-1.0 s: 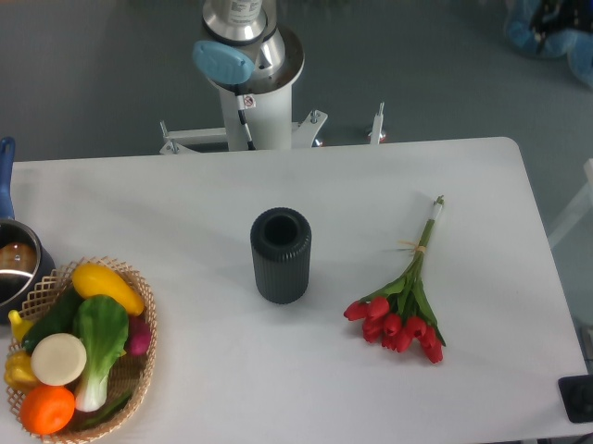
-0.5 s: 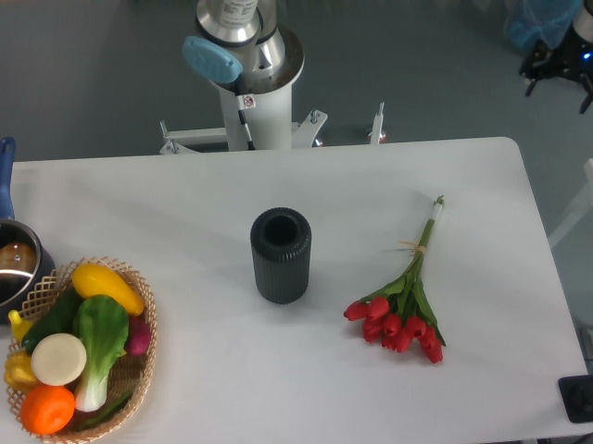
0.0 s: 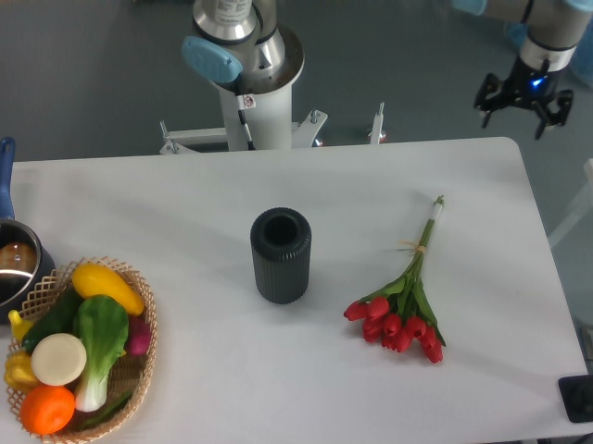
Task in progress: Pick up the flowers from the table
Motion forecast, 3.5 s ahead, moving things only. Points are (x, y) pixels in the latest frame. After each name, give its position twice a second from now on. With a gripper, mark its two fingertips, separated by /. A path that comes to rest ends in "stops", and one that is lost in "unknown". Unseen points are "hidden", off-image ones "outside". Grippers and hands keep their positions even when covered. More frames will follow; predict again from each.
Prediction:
red tulip bouquet: (405, 297) (405, 297) (405, 297) (406, 298) (409, 299) (412, 301) (437, 294) (465, 270)
gripper: (536, 135)/(487, 126) (501, 162)/(453, 151) (483, 211)/(434, 199) (458, 262)/(410, 246) (432, 286)/(386, 268) (408, 290)/(397, 286) (431, 280)/(431, 280) (465, 246)/(465, 245)

